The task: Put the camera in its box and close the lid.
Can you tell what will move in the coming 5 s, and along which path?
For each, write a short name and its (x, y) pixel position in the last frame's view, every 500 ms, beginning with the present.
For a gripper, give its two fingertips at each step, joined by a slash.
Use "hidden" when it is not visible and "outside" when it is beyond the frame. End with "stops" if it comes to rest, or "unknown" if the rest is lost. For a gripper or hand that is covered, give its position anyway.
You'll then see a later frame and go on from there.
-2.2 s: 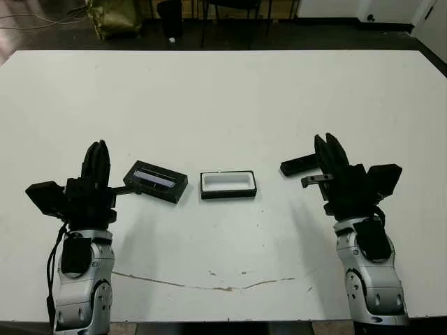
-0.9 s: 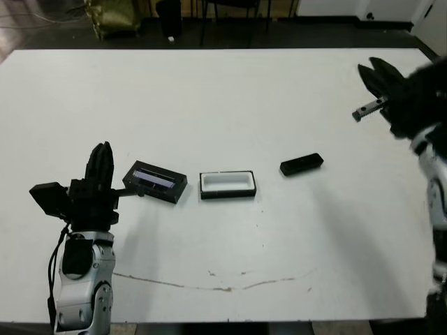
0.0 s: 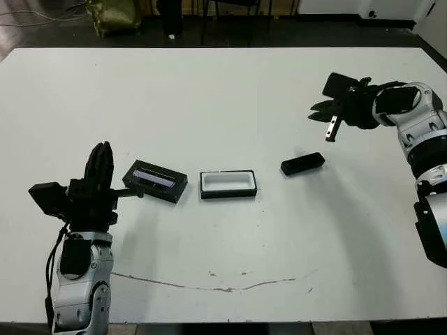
small black camera: (302, 164) (302, 164) (302, 164) (303, 165) (305, 166) (305, 168) (304, 172) (303, 176) stops
right gripper: (308, 117)/(310, 108) (306, 131)/(307, 122) (301, 143)/(303, 134) (306, 149)/(307, 141) (312, 154)/(314, 145) (313, 159)/(314, 151) (311, 165)/(311, 157) (309, 171)/(309, 164) (309, 176)/(308, 168) (316, 149)/(319, 141) (319, 134)/(325, 126)

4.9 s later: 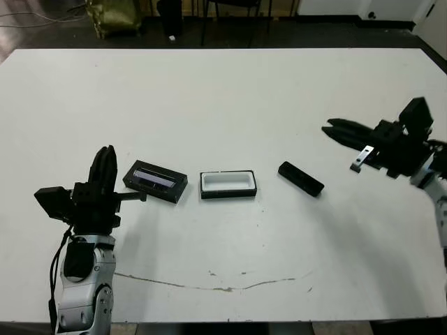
small black camera: (301, 179) (301, 179) (301, 179) (301, 179) (301, 179) (301, 179) (301, 179) (301, 179) (301, 179) (300, 178) (291, 159)
right gripper: (321, 128)/(328, 120) (309, 156)/(320, 140) (293, 182)/(318, 145) (292, 189)/(320, 150) (292, 191)/(321, 154) (292, 193)/(321, 158) (290, 198)/(319, 165) (288, 203)/(316, 172) (296, 195)/(316, 177) (302, 190)/(314, 178) (295, 171)/(303, 158)

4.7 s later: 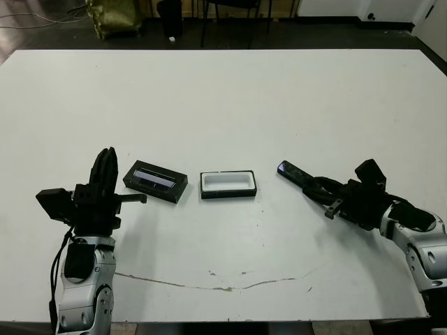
small black camera: (300, 177) (285, 146) (267, 124) (242, 151) (239, 161) (235, 167) (232, 173) (229, 177) (228, 179) stops
right gripper: (302, 190)/(313, 178) (290, 158)/(296, 145) (276, 136)/(278, 121) (254, 159)/(254, 142) (251, 168)/(251, 151) (248, 174)/(247, 156) (245, 179)/(243, 162) (244, 184)/(242, 165) (240, 184)/(237, 167) (238, 185)/(236, 166) (235, 187)/(234, 161)

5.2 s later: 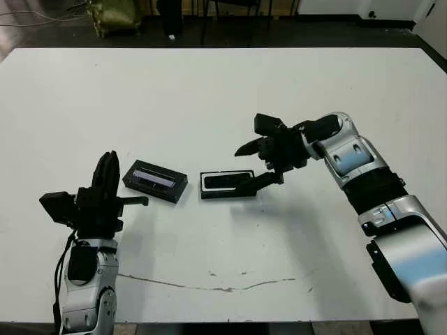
left gripper: (108, 152)/(114, 151) (108, 152)/(114, 151) (109, 153)/(115, 151) (109, 153)/(116, 152) (110, 154)/(116, 152) (109, 154)/(115, 152) (109, 154)/(115, 152) (114, 138)/(119, 138) (122, 112)/(125, 114) (132, 107)/(135, 110) (147, 131)/(149, 135)
right gripper: (234, 191)/(235, 155) (231, 172)/(237, 126) (228, 140)/(242, 110) (230, 154)/(239, 136) (232, 168)/(237, 160) (238, 179)/(242, 170) (261, 161)/(267, 152) (288, 145)/(296, 138) (311, 144)/(319, 139) (325, 143)/(333, 139) (326, 142)/(335, 138)

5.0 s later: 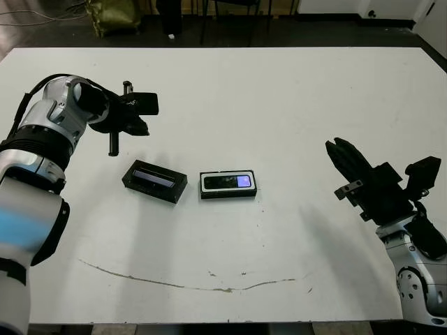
black box lid: (155, 181) (155, 182) (155, 184) (151, 188) (149, 190) (160, 192) (167, 194) stops
left gripper: (147, 131)/(149, 135) (144, 148)/(147, 152) (143, 159)/(145, 163) (134, 165)/(134, 171) (125, 171)/(123, 178) (132, 187)/(130, 194) (141, 206)/(139, 213) (136, 200)/(135, 207) (121, 155)/(120, 162) (139, 129)/(141, 135) (151, 154)/(152, 160)
right gripper: (326, 142)/(335, 138) (324, 143)/(333, 140) (322, 144)/(331, 140) (320, 145)/(329, 141) (320, 148)/(328, 143) (320, 148)/(329, 144) (320, 149)/(328, 144) (319, 150)/(327, 146) stops

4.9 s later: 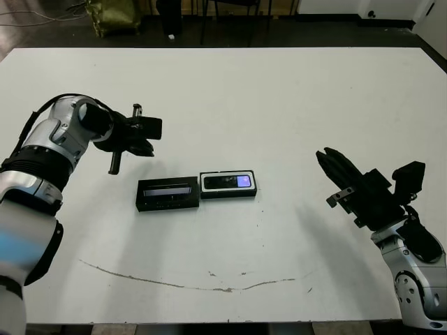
black box lid: (168, 194) (169, 198) (170, 203) stops
left gripper: (153, 150)/(154, 156) (145, 169)/(144, 175) (137, 188)/(135, 194) (130, 164)/(131, 171) (103, 121)/(115, 137) (130, 142)/(150, 188) (149, 161)/(165, 213) (147, 174)/(164, 220) (147, 181)/(165, 225) (149, 183)/(168, 221) (148, 194)/(159, 218)

